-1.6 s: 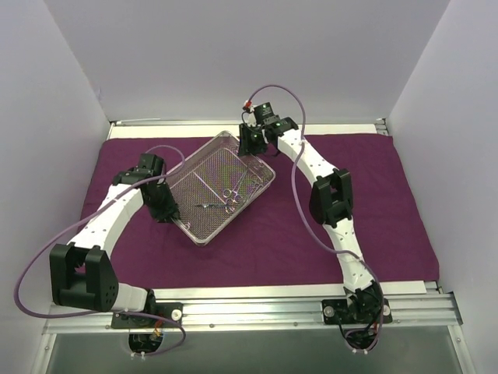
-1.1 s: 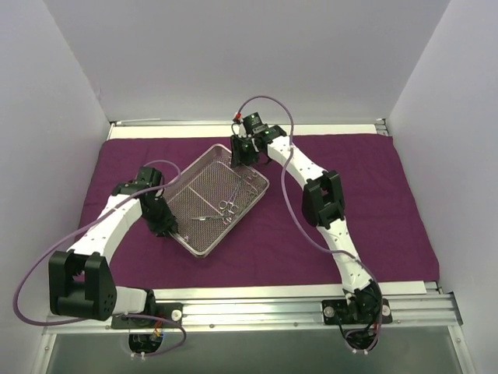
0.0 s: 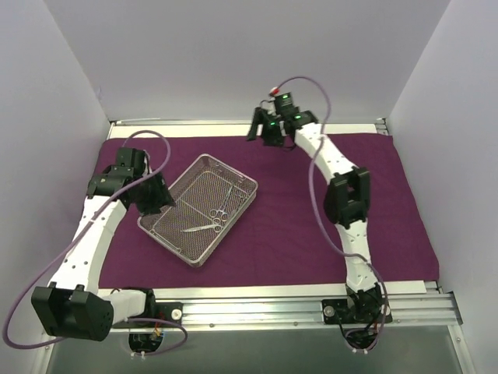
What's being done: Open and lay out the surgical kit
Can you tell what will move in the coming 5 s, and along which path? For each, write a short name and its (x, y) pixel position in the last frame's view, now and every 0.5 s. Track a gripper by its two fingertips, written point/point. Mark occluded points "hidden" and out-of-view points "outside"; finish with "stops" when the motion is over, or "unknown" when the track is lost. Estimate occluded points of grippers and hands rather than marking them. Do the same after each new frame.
ring-handled steel forceps: (223, 203) (223, 203) (223, 203) (223, 203) (218, 202) (214, 197) stops
robot's left gripper: (160, 211)/(175, 204) (194, 195)/(207, 195) (220, 185)/(231, 188) (221, 192)/(233, 195) (223, 193)/(224, 193) (210, 169)/(210, 169) (207, 168)/(216, 167) (198, 208)/(209, 206) (190, 224)/(200, 215) (193, 228)/(199, 216) (201, 233)/(206, 221)
robot's right gripper: (248, 141)/(262, 145) (299, 150)/(313, 156) (309, 157)/(324, 164) (312, 161)/(327, 167) (313, 162)/(328, 168) (294, 162)/(308, 166) (249, 172)/(262, 172) (274, 173)/(287, 176) (270, 174)/(284, 177) (270, 175)/(284, 178) (271, 179)/(284, 182)

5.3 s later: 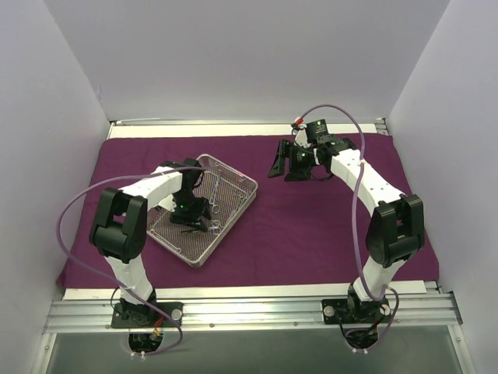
steel scissors: (202, 229) (203, 226) (203, 222) (196, 214) (193, 193) (207, 184) (219, 183) (223, 183) (226, 182) (249, 170) (299, 148)
robot's left gripper: (205, 232)/(209, 220) (205, 233)/(208, 223) (208, 225)/(208, 224) (197, 214)/(197, 213) (196, 191)/(198, 190) (206, 182)/(207, 181) (221, 184)/(222, 184) (223, 186)/(224, 185) (224, 187)/(225, 186) (196, 176)/(215, 171) (183, 187)/(204, 185)
robot's right gripper: (271, 179)/(284, 181) (272, 181)/(285, 183) (273, 181)/(286, 183) (272, 175)/(286, 178) (264, 170)/(276, 172) (240, 169)/(249, 169) (224, 168)/(232, 169) (222, 170)/(229, 171) (221, 174)/(221, 174) (248, 161)/(248, 161) (321, 128)/(321, 129)

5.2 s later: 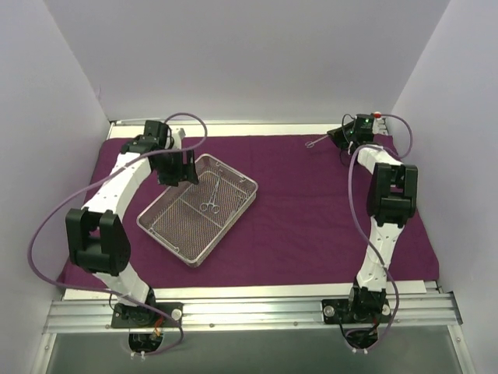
wire mesh tray: (198, 210) (198, 210) (198, 210) (198, 210) (198, 210) (198, 210) (198, 210) (198, 210) (198, 210) (197, 209) (184, 210)
steel scissors: (318, 140) (323, 145) (331, 149) (330, 152) (330, 157) stops
ring-handled steel forceps: (237, 205) (237, 205) (237, 205) (237, 205) (237, 205) (237, 205) (237, 205) (237, 205) (237, 205) (232, 206) (216, 202)
ring-handled steel forceps: (213, 196) (213, 196) (213, 196) (213, 196) (213, 196) (213, 196) (213, 196) (213, 196) (213, 196) (213, 196) (198, 193)
steel tweezers: (229, 220) (229, 220) (229, 220) (229, 220) (229, 220) (229, 220) (229, 220) (229, 220) (229, 220) (225, 217) (209, 216)
robot's left gripper: (178, 185)/(198, 182) (170, 184)/(189, 179) (172, 184)/(191, 178) (174, 184)/(192, 178) (174, 186)/(192, 179) (194, 189)/(208, 186) (213, 194)/(225, 193) (222, 200)/(235, 201) (227, 203)/(240, 205) (226, 202)/(233, 203) (214, 198)/(214, 198)
robot's right gripper: (328, 134)/(328, 134) (334, 143)/(334, 143) (339, 145)/(339, 145) (337, 151)/(338, 152) (337, 149)/(340, 158) (350, 150)/(358, 164) (340, 147)/(349, 159) (338, 152)/(347, 164) (335, 150)/(344, 162) (327, 149)/(336, 161) (324, 149)/(333, 161)

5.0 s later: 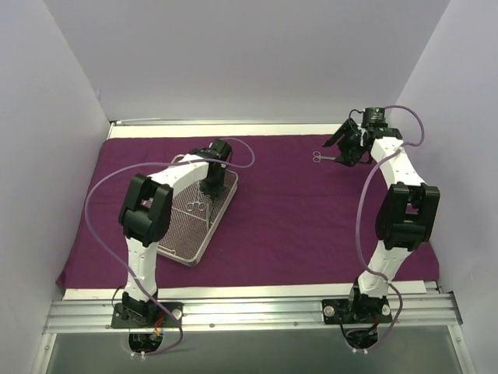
ring-handled steel forceps: (215, 202) (209, 189) (208, 175) (214, 173) (215, 173) (216, 173) (220, 178) (224, 189) (221, 197) stops
robot's left gripper: (213, 198)/(213, 198) (208, 184)/(208, 184) (205, 170)/(205, 170) (212, 169)/(212, 169) (215, 170)/(215, 170) (215, 169)/(215, 169) (210, 169)/(220, 168) (197, 179)/(210, 178) (207, 184)/(214, 183) (213, 184)/(216, 183) (216, 183)/(216, 183)
robot's right gripper: (324, 149)/(333, 160) (314, 147)/(324, 158) (275, 148)/(286, 155) (238, 146)/(247, 152) (224, 151)/(230, 156) (222, 161)/(227, 164) (223, 165)/(223, 165) (234, 178)/(234, 178) (226, 186)/(226, 186) (223, 188)/(223, 189) (223, 182)/(223, 187)

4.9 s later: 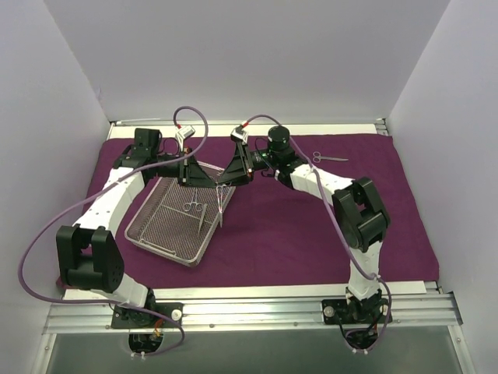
ring-handled steel forceps: (220, 202) (217, 185) (213, 165) (218, 143) (220, 129) (221, 129) (222, 126) (227, 126) (245, 127) (285, 128) (318, 141)
robot's left gripper: (216, 184)/(216, 184) (211, 172)/(211, 172) (206, 156)/(206, 156) (208, 129)/(208, 128) (214, 123)/(214, 123) (214, 121)/(214, 121) (215, 124)/(215, 124) (221, 126)/(221, 126) (222, 134)/(225, 135) (208, 142)/(230, 148) (177, 158)/(203, 160)
robot's right gripper: (222, 188)/(222, 190) (228, 150)/(238, 152) (225, 175)/(236, 173) (248, 137)/(256, 153) (227, 132)/(227, 152) (233, 134)/(231, 152) (231, 131)/(229, 149) (229, 135)/(228, 149) (233, 131)/(233, 132) (250, 133)/(250, 135) (329, 143)/(329, 145)

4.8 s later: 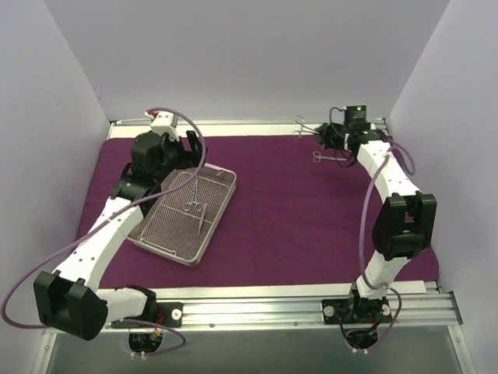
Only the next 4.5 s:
ring-handled steel forceps: (310, 129) (329, 160) (331, 164) (333, 169) stops
robot's left gripper: (181, 147)/(207, 148) (179, 169)/(205, 172) (177, 171)/(203, 173) (169, 174)/(194, 173) (168, 178)/(192, 175) (167, 179)/(192, 175) (173, 188)/(190, 185) (182, 187)/(196, 186) (186, 186)/(199, 185) (186, 181)/(199, 179)
robot's right gripper: (314, 135)/(314, 136) (336, 164)/(336, 165) (339, 169)/(339, 170) (338, 171)/(338, 172) (338, 171)/(338, 173) (337, 169)/(339, 174) (339, 156)/(344, 169) (341, 151)/(349, 163) (334, 150)/(342, 162) (332, 148)/(339, 161)

